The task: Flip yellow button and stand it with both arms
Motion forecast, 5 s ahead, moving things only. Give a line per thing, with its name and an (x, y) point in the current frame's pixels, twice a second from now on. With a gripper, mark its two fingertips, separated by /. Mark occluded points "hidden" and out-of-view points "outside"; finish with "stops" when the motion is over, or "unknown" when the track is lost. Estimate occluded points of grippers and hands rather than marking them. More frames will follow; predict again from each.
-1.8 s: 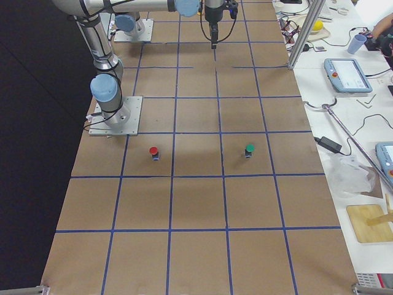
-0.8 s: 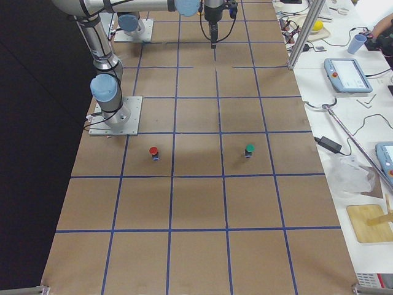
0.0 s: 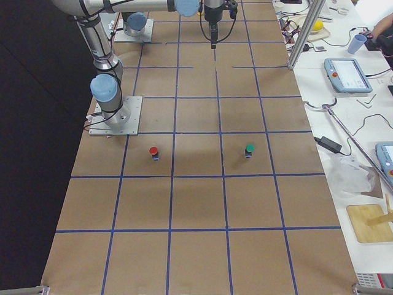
robot's left gripper: outside outside outside/(198, 2) (204, 5)/(196, 9) (204, 6)/(198, 8) (205, 5)/(201, 7) outside (206, 5)/(204, 2) (208, 4)/outside (207, 1)/outside (207, 1)/outside
robot's right gripper: (212, 36)/(213, 48) (212, 36)/(213, 48) (212, 36)/(213, 48) (212, 36)/(213, 48) (212, 36)/(213, 48) (212, 36)/(213, 48) (213, 34)/(215, 47) (220, 27)/(220, 40) (221, 20)/(217, 39) outside/(216, 16) outside/(208, 10)

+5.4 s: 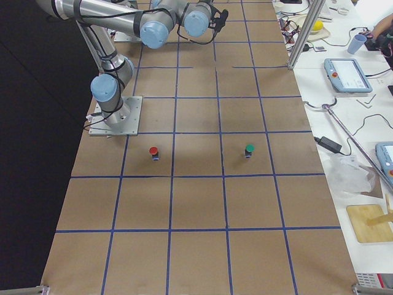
yellow push button: hidden hidden hidden hidden hidden hidden hidden (193, 53) (190, 73) (186, 99) (189, 116)
robot's left gripper: outside outside outside (205, 1)/outside (205, 5)/outside (205, 9)/outside (204, 12)/(201, 4) (208, 9)/(206, 8) outside/(207, 1) outside outside
robot's right gripper: outside/(205, 11) outside/(205, 7) outside/(206, 2) outside/(207, 1) outside/(207, 1) outside/(210, 8) (211, 14)/(210, 23) (201, 39)/(202, 47) (186, 70)/(191, 75) (183, 94)/(190, 97) (185, 113)/(193, 113)

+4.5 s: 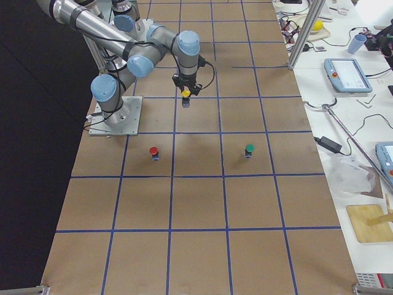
yellow push button: (185, 98) (189, 114) (192, 131) (196, 143) (198, 150) stops
robot's right gripper: (183, 92)/(190, 96) (185, 112)/(193, 112) (185, 125)/(192, 122) (189, 147)/(195, 143) (192, 149)/(197, 144) (193, 150)/(198, 144) (193, 148)/(205, 137) (200, 121)/(217, 112) (210, 80)/(229, 76) (214, 47)/(233, 49) (211, 26)/(227, 35)

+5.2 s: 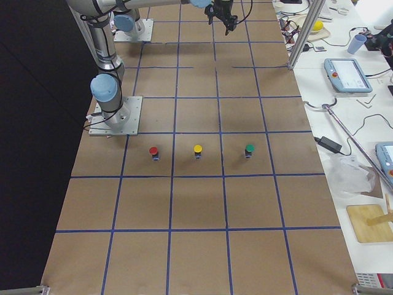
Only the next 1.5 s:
robot's right gripper: (211, 24)/(226, 34) (211, 21)/(222, 33) (213, 22)/(222, 32) (219, 23)/(225, 34)

